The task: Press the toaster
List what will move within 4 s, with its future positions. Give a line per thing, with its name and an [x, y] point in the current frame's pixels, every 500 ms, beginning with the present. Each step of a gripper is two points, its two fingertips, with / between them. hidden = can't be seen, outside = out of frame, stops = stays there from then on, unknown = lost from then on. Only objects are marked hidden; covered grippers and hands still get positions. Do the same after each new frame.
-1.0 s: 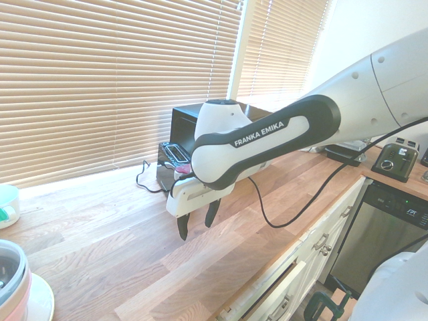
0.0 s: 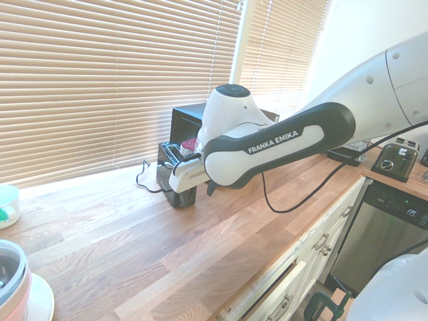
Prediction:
gripper: [207, 187]/[185, 197] [208, 166]/[187, 175] [208, 155]/[187, 163] [207, 153]/[186, 162] [207, 154]/[191, 160] [198, 155]/[192, 158] [191, 159]/[191, 159] [189, 160]/[189, 160] [189, 167]/[189, 167]

